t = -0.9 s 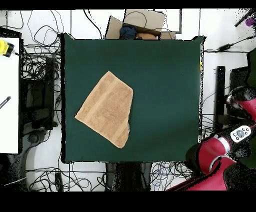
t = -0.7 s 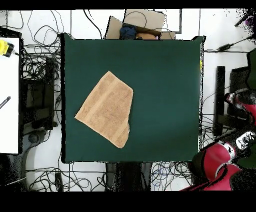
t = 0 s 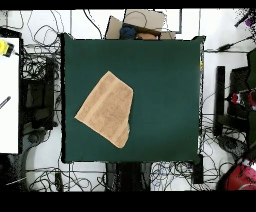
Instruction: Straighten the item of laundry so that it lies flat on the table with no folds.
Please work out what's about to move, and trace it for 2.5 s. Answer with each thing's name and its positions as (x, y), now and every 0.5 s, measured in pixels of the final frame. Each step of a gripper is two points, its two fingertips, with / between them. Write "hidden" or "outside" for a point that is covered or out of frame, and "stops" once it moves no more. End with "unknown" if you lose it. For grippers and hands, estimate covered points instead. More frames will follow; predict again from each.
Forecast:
gripper: (228, 99)/(234, 99) (229, 96)/(236, 96) (217, 95)/(225, 96) (200, 98)/(207, 101) (186, 103)/(194, 106) (172, 107)/(179, 109)

